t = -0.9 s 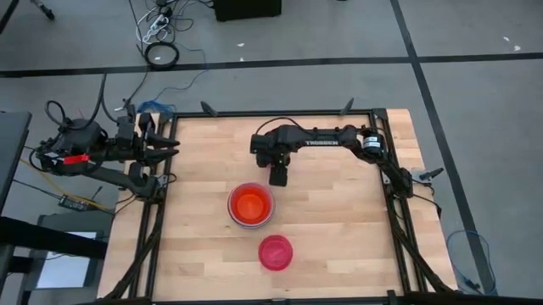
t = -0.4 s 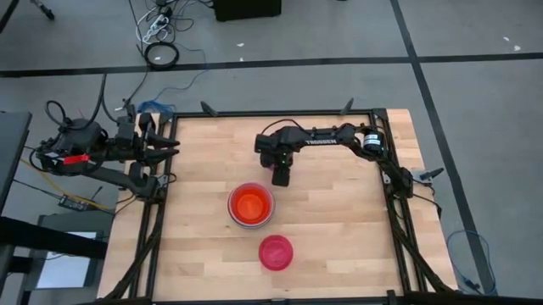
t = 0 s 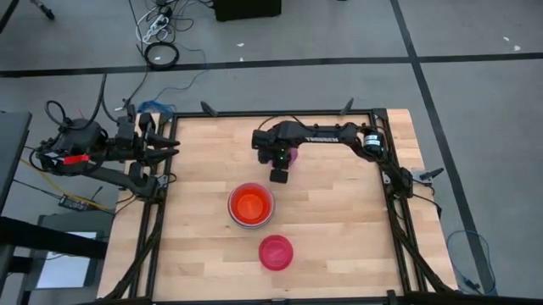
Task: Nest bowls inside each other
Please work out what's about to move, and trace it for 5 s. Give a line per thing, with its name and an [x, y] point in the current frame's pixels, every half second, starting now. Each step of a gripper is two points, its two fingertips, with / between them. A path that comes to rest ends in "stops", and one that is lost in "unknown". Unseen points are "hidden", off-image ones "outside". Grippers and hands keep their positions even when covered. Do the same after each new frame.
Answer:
magenta bowl: [281, 153] hidden hidden [251, 203] stops
pinkish red bowl: [276, 252] [276, 252] [276, 252] [276, 252] [276, 252] [276, 252] [275, 255] [277, 249] [266, 222] [253, 203] [252, 203]
robot's right gripper: [280, 169]/[280, 169] [262, 196]/[262, 196] [253, 215]/[253, 215] [257, 222]/[257, 214] [272, 244]/[272, 232] [286, 243]/[288, 236] [286, 249]/[287, 243] [286, 236]/[286, 236] [269, 208]/[269, 208] [259, 188]/[259, 188] [256, 192]/[258, 183]

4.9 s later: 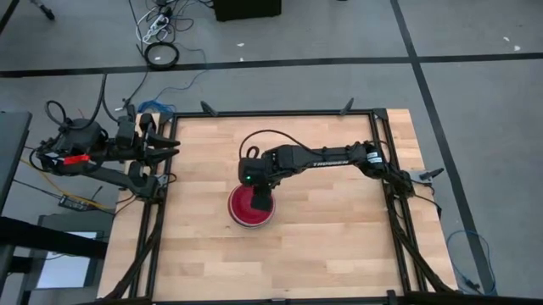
robot's left gripper: [180, 144]/[179, 151] [180, 144]/[179, 152] [169, 141]/[167, 149] [139, 140]/[138, 146] [130, 153]/[129, 161] [137, 166]/[136, 173] [155, 170]/[154, 177] [173, 176]/[170, 183] [195, 166]/[193, 172] [210, 178]/[209, 183] [211, 178]/[210, 184]
robot's right gripper: [257, 192]/[258, 185] [257, 198]/[258, 192] [245, 199]/[245, 199] [255, 165]/[255, 165] [330, 168]/[330, 168] [327, 184]/[327, 184] [327, 179]/[327, 179] stops

